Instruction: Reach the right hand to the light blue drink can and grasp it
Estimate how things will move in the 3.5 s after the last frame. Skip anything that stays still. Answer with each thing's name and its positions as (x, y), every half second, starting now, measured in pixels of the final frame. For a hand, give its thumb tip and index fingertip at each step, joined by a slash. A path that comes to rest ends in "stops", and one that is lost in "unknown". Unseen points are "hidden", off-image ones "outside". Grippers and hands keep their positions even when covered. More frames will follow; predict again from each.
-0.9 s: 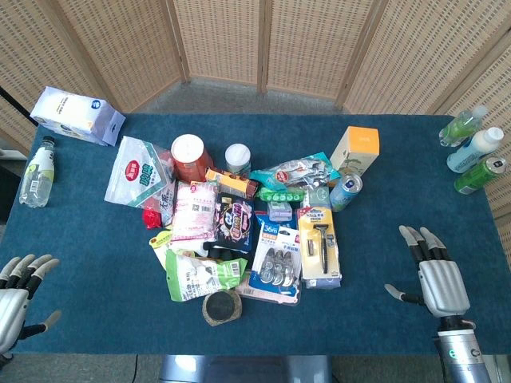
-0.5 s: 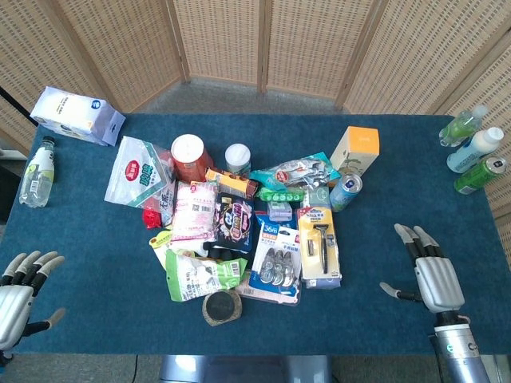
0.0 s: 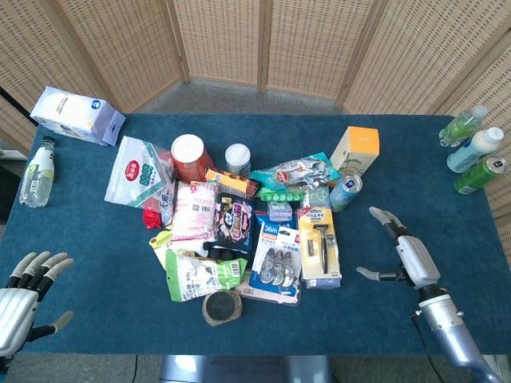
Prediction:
light blue drink can: (345, 193) (345, 193) (345, 193) (345, 193) (344, 193) (344, 200) (362, 204) (365, 207)
left robot hand: (72, 312)/(73, 261) (74, 314)/(75, 262) (78, 316)/(80, 263) (80, 319)/(83, 266) (77, 322)/(80, 270) (70, 326)/(71, 274) (73, 326)/(73, 274) (77, 327)/(80, 275)
right robot hand: (358, 269)/(370, 209) (354, 242)/(365, 184) (358, 224)/(369, 169) (352, 221)/(362, 169) (344, 222)/(352, 170) (341, 211)/(344, 181) (362, 212)/(366, 188) (366, 218)/(370, 190)

